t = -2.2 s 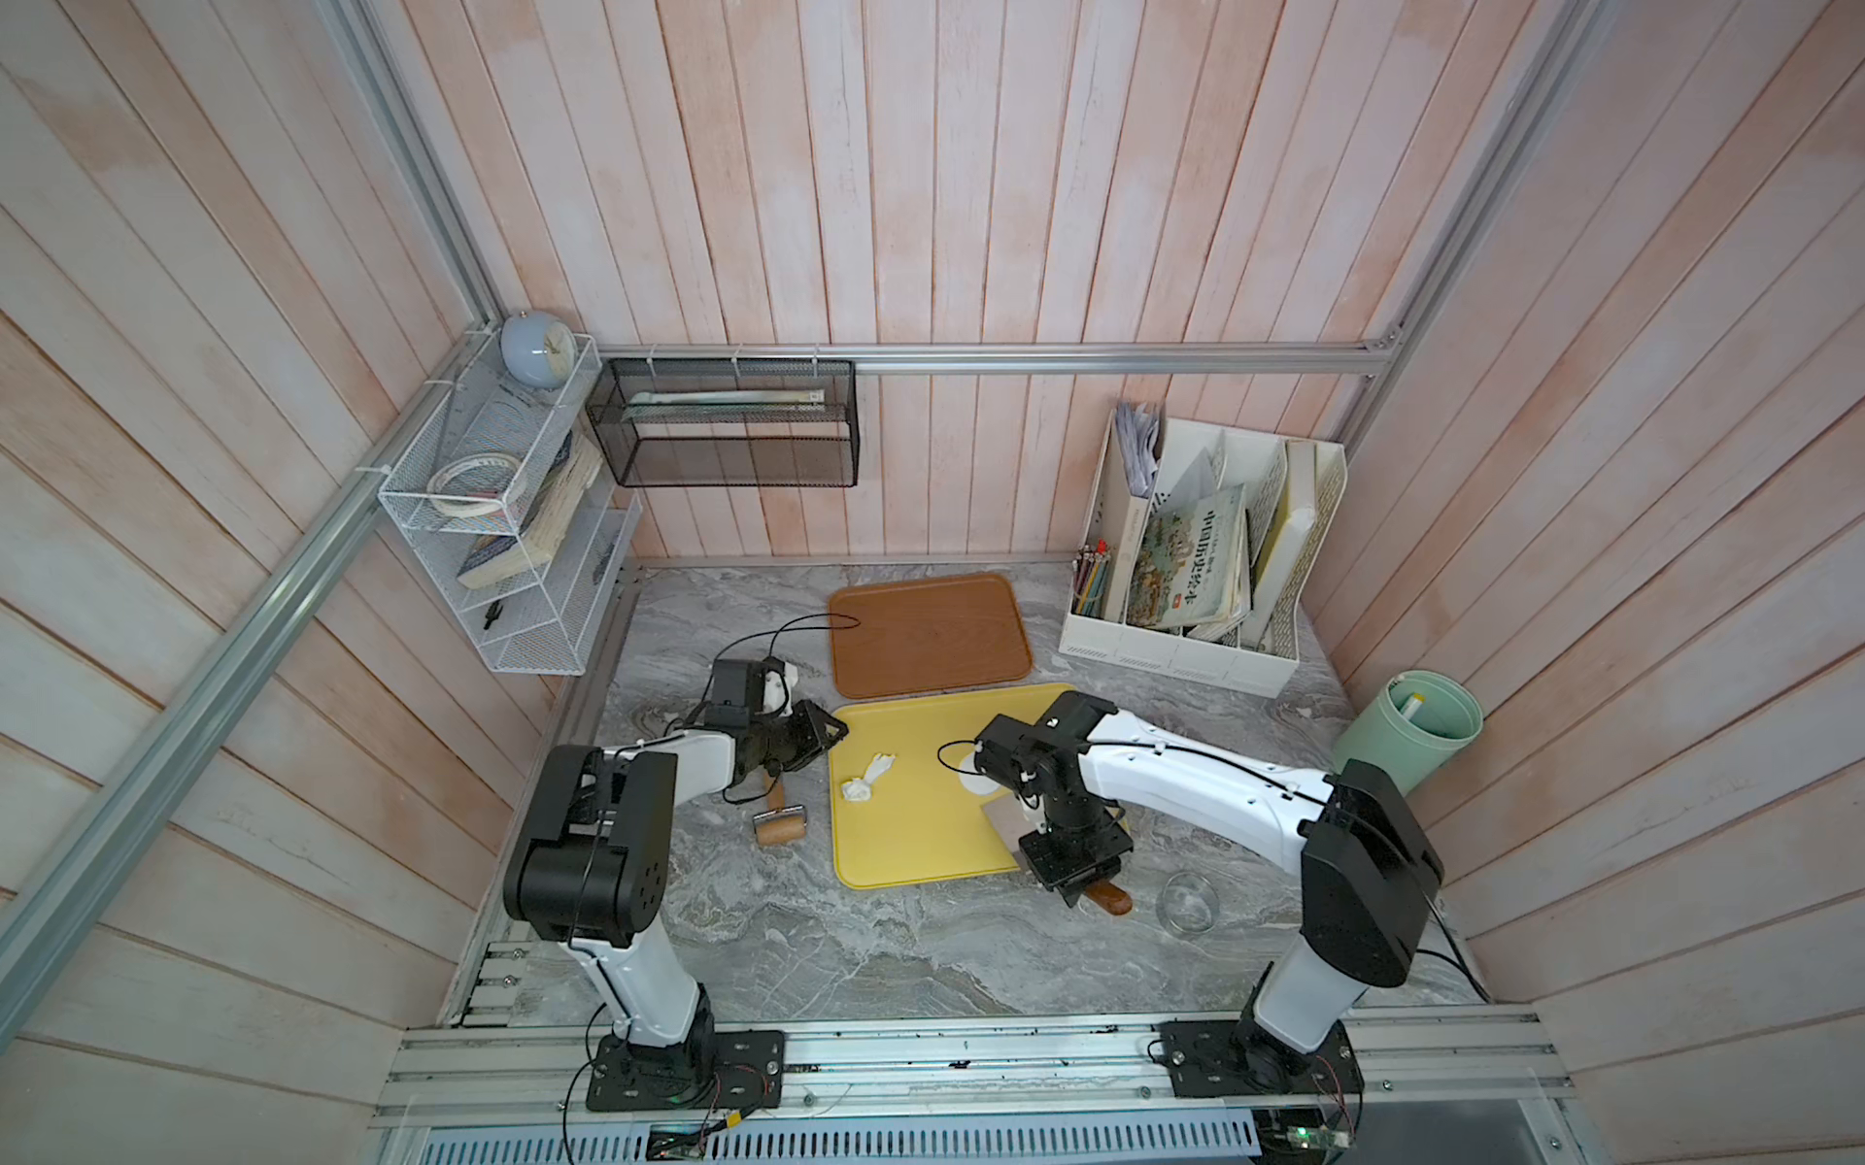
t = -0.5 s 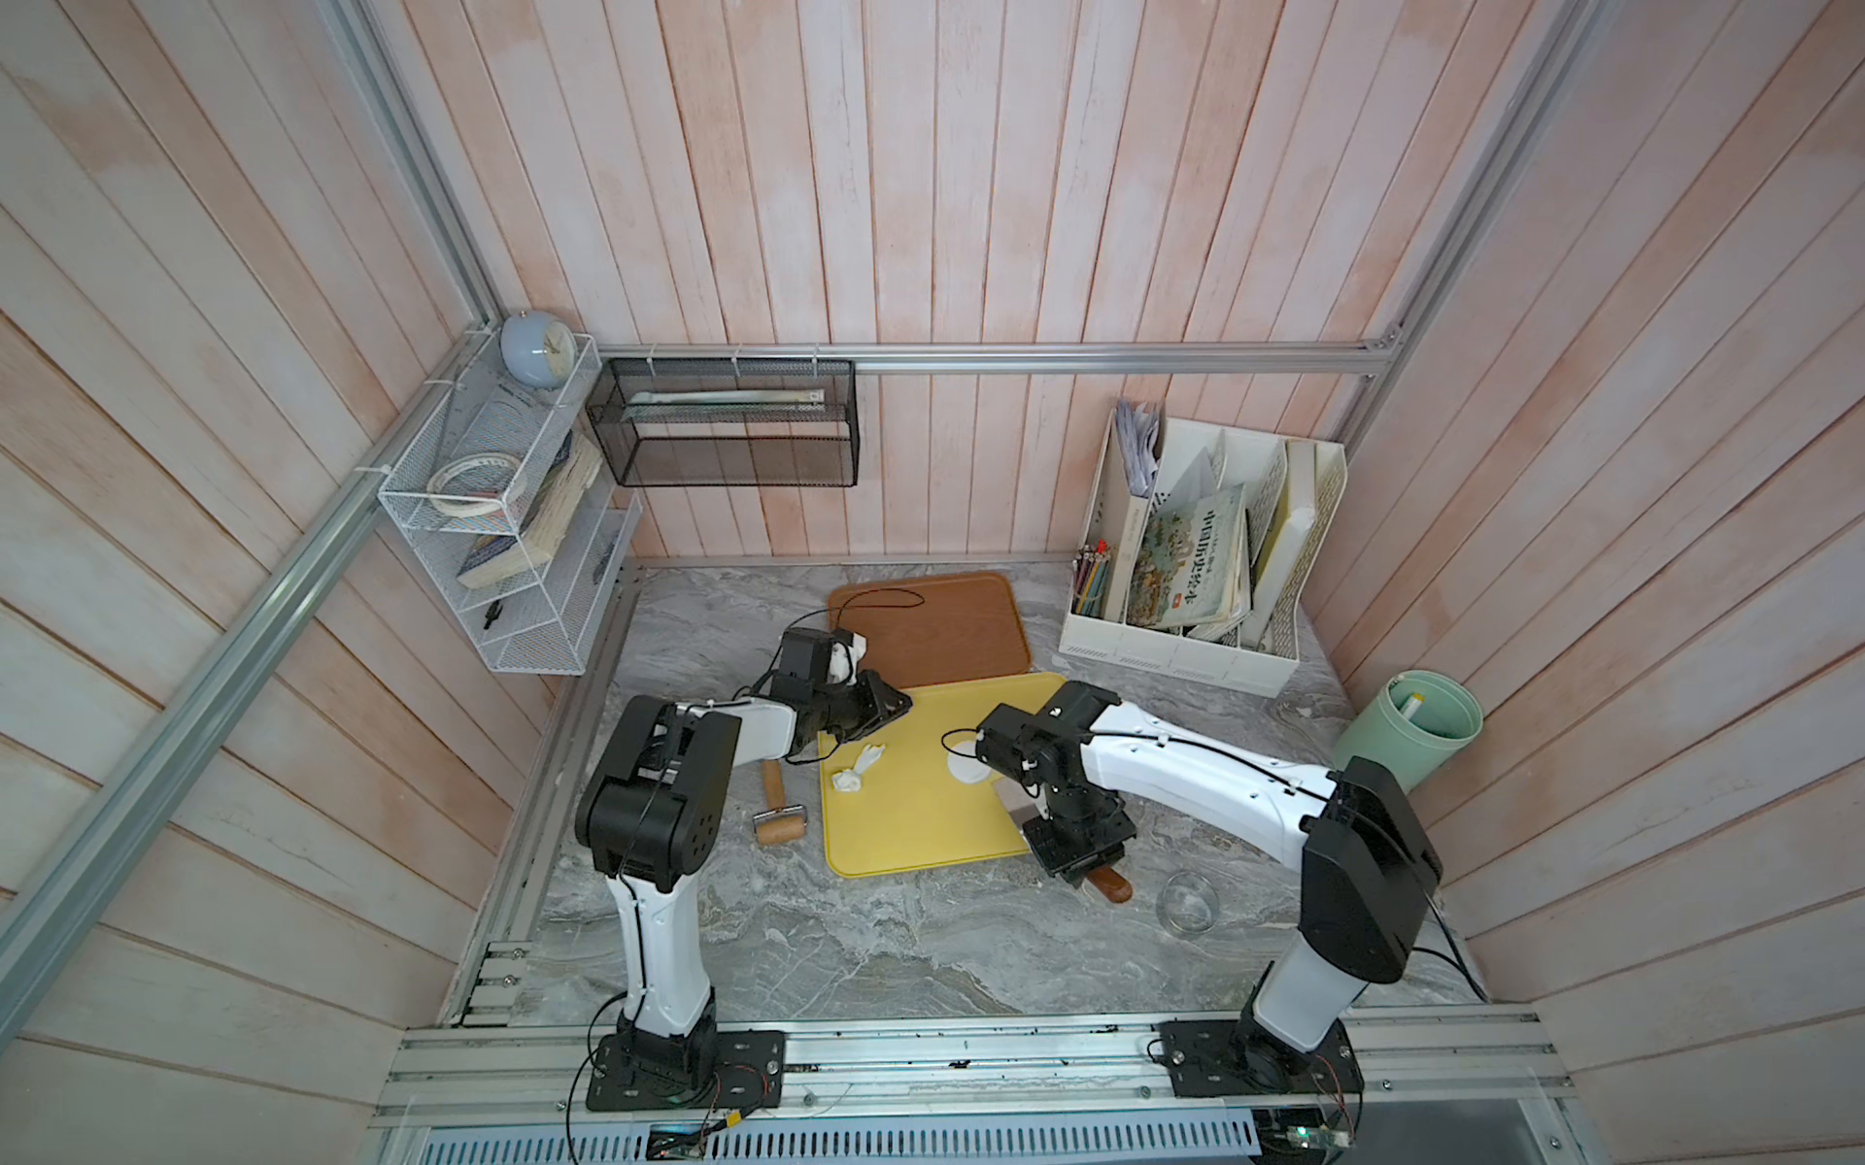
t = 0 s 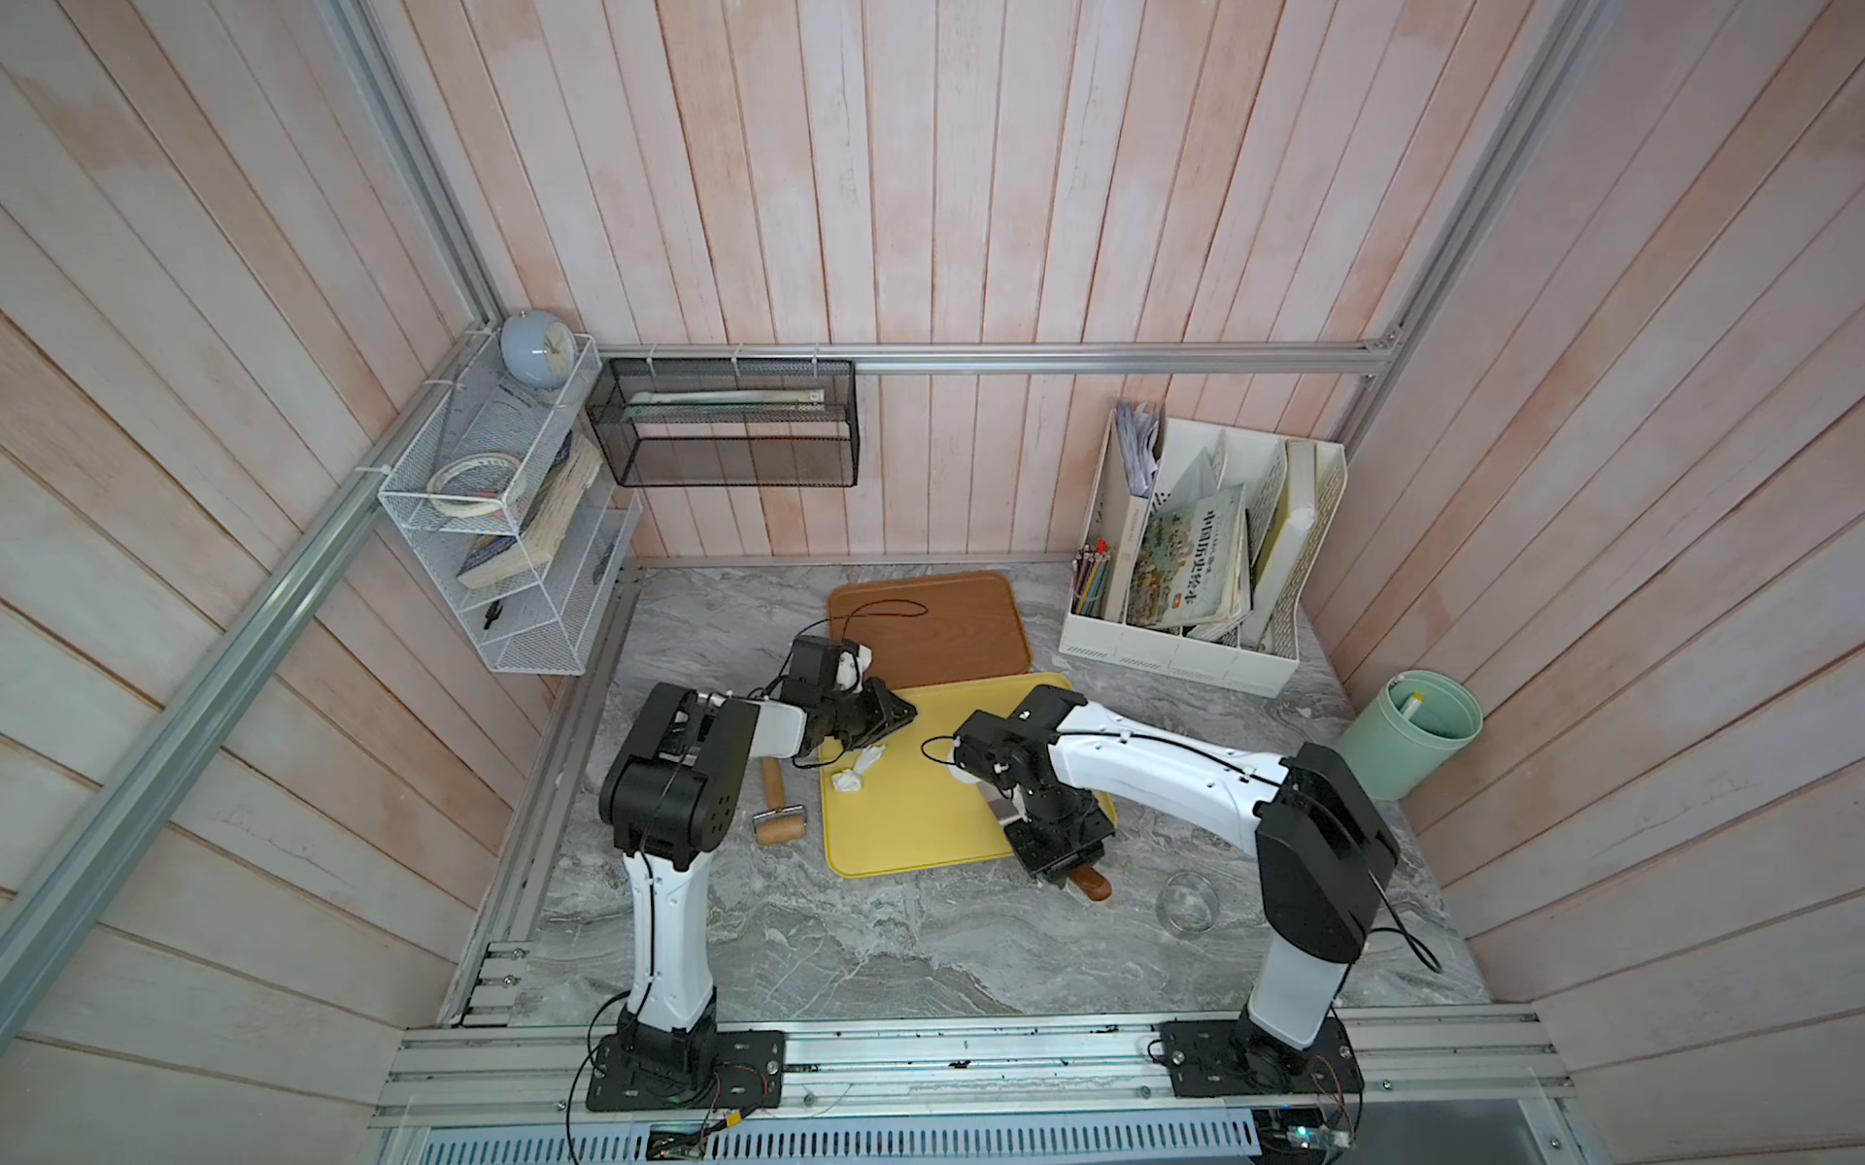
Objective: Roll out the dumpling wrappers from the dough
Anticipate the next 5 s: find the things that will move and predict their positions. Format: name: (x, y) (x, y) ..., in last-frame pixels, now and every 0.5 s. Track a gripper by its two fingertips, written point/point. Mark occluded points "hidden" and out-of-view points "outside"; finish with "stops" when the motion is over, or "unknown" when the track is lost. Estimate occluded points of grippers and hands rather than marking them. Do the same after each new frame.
metal scraper with wooden handle: (1035, 833) (1029, 824) (1026, 822) (1024, 821) (1021, 819) (1020, 817) (1020, 815) (1018, 815) (1024, 810) (1032, 804) (1036, 780)
round white dumpling wrapper: (968, 766) (968, 766) (968, 766) (966, 764) (965, 763) (965, 763) (965, 763) (965, 763) (973, 746) (985, 729) (992, 700)
robot's right gripper: (1062, 884)/(1078, 875) (1057, 873)/(1074, 864) (1053, 871)/(1070, 863) (1048, 873)/(1064, 865) (1045, 874)/(1061, 865) (1042, 868)/(1058, 859) (1039, 866)/(1056, 858) (1038, 867)/(1054, 859) (1037, 862)/(1053, 855) (1035, 834)/(1052, 828) (1039, 809)/(1057, 804)

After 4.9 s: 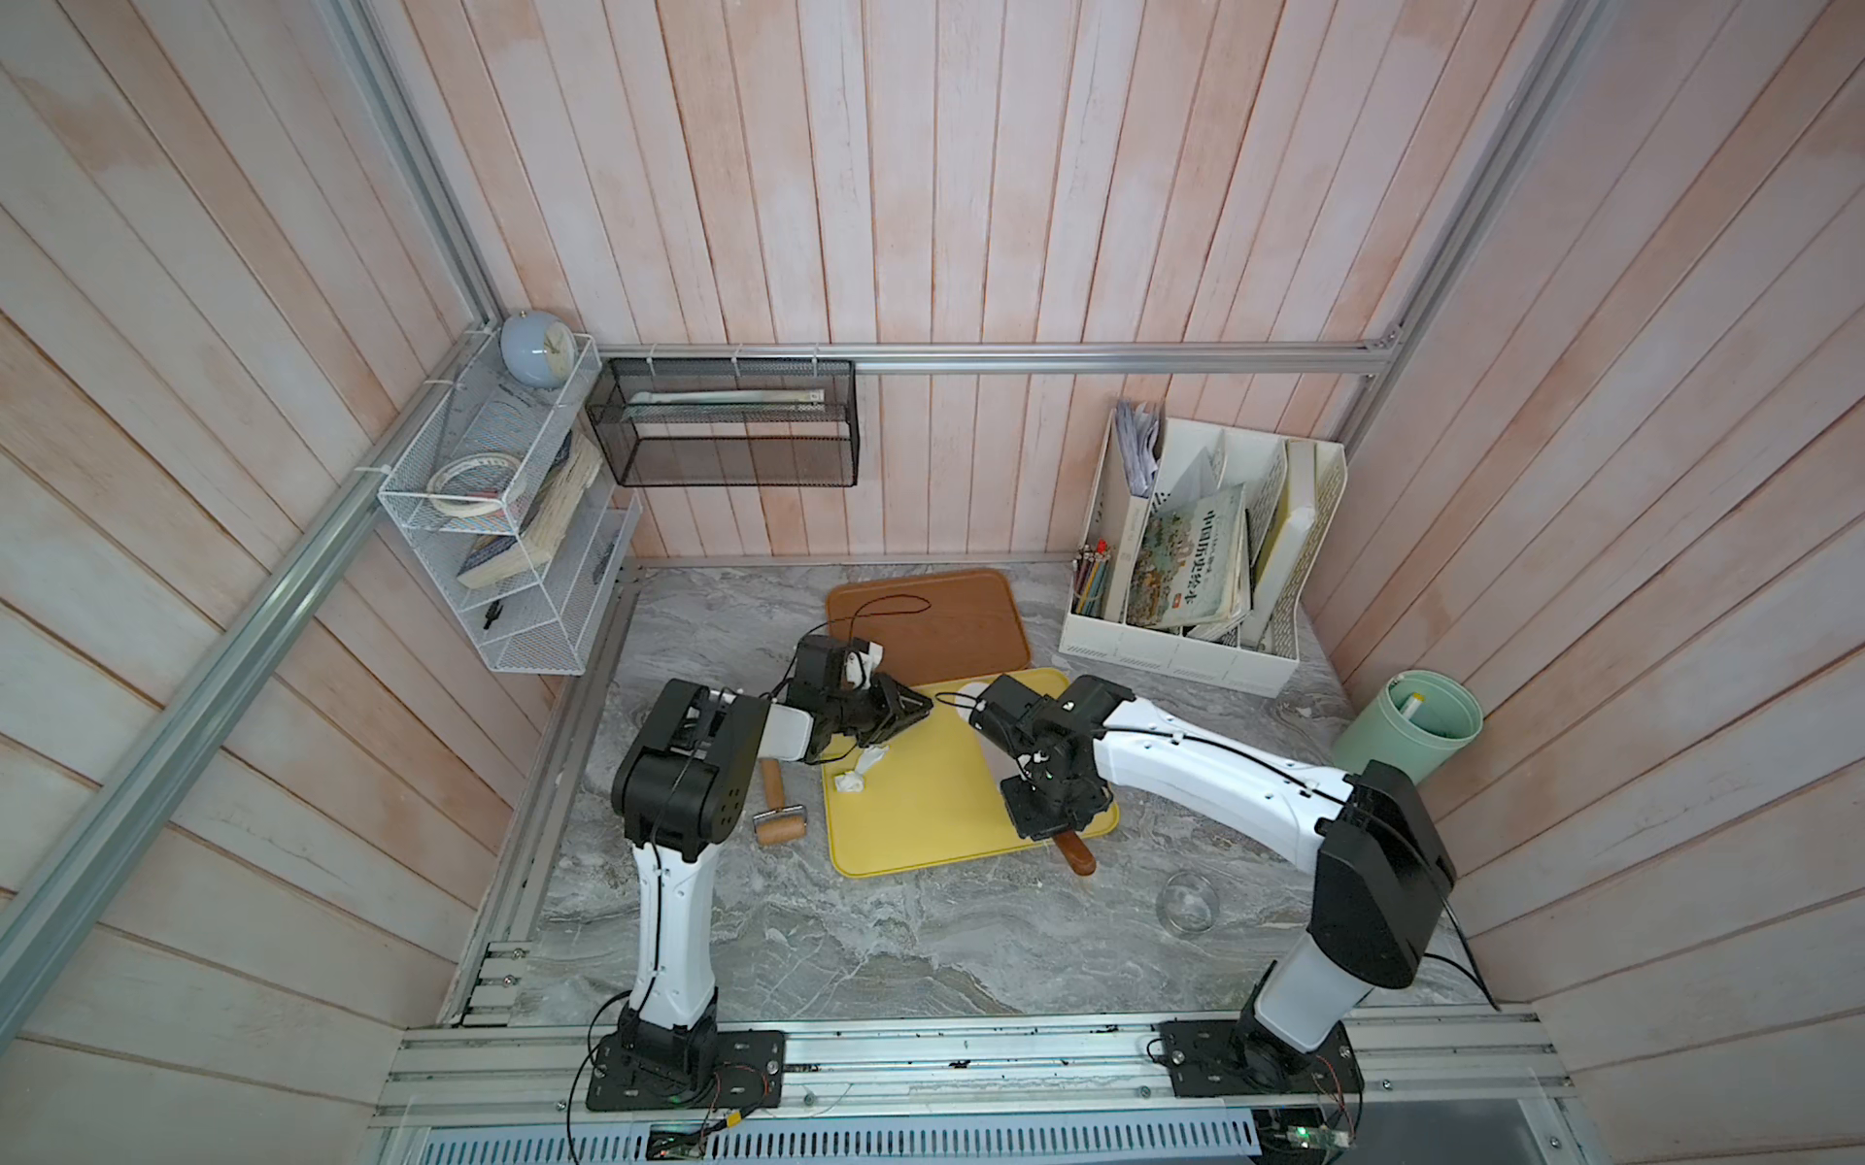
metal scraper with wooden handle: (1037, 801) (1032, 696) (975, 683) (962, 683) (959, 682) (960, 682) (964, 684) (977, 682) (994, 650) (1003, 631) (1018, 619)
round white dumpling wrapper: (994, 722) (985, 609) (924, 608) (910, 616) (906, 618) (907, 621) (911, 623) (922, 625) (943, 616) stops
robot's left gripper: (926, 708)/(931, 702) (892, 653)/(898, 645) (885, 639)/(886, 638) (887, 641)/(887, 641) (893, 638)/(893, 638) (897, 640)/(897, 640) (896, 636)/(896, 636) (890, 639)/(890, 639) (864, 631)/(864, 631) stops
robot's right gripper: (1037, 827)/(1054, 822) (1026, 736)/(1042, 734) (966, 729)/(980, 726) (959, 720)/(972, 718) (959, 726)/(973, 724) (960, 727)/(973, 724) (971, 732)/(985, 728) (991, 722)/(1005, 715) (1036, 685)/(1044, 672) (1036, 672)/(1040, 659) (1051, 647)/(1055, 634)

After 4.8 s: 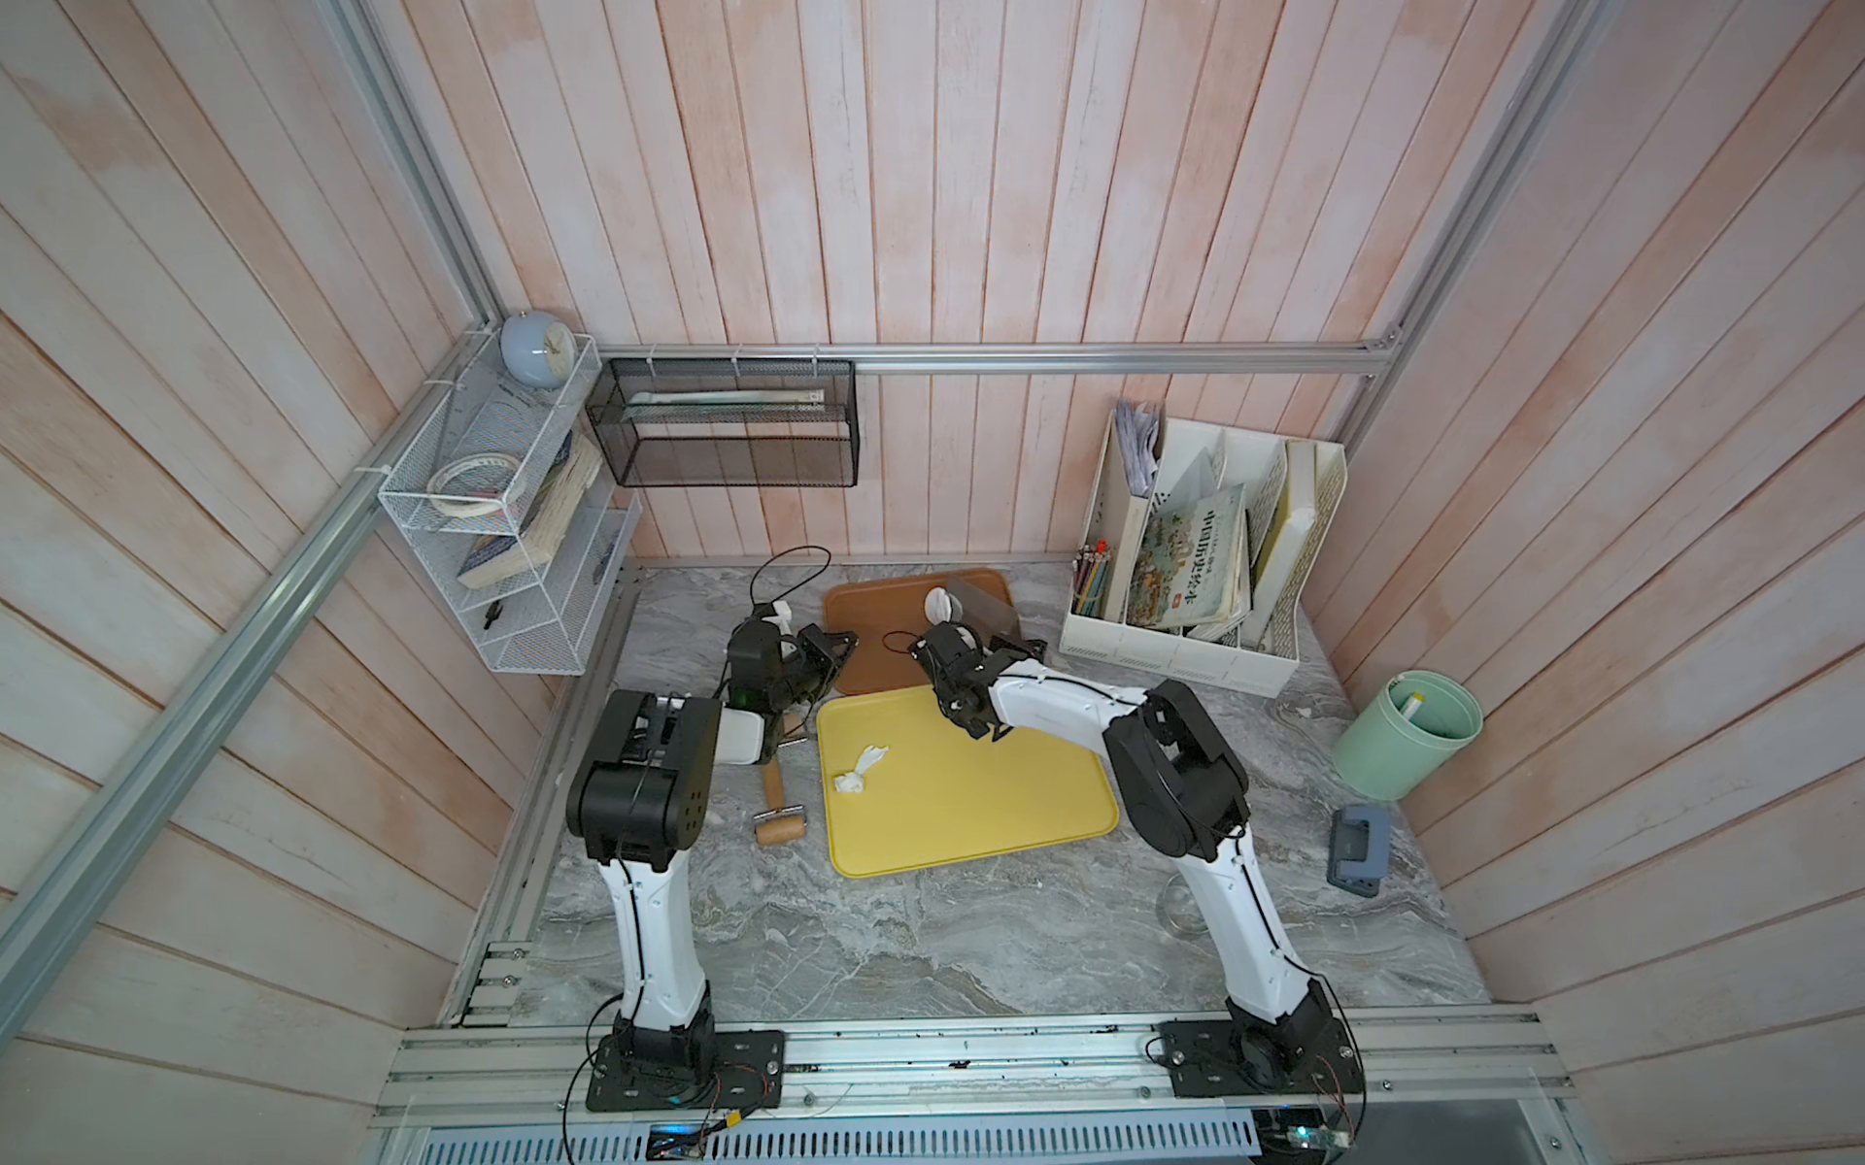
metal scraper with wooden handle: (1008, 626) (1032, 609) (1040, 594) (1153, 780) (1173, 776) stops
robot's left gripper: (854, 636)/(854, 636) (854, 637)/(854, 637) (835, 633)/(842, 625) (771, 695)/(823, 676) (759, 718)/(818, 699) (758, 720)/(817, 701) (748, 724)/(808, 706) (686, 728)/(757, 717) (666, 720)/(737, 712) (679, 709)/(748, 706) (681, 705)/(750, 702)
robot's right gripper: (1038, 655)/(1042, 642) (1067, 646)/(1071, 633) (1062, 650)/(1077, 641) (1157, 798)/(1176, 798) (1166, 797)/(1183, 801) (1156, 788)/(1180, 793) (1168, 745)/(1217, 756) (1190, 708)/(1265, 723) (1202, 702)/(1275, 717) stops

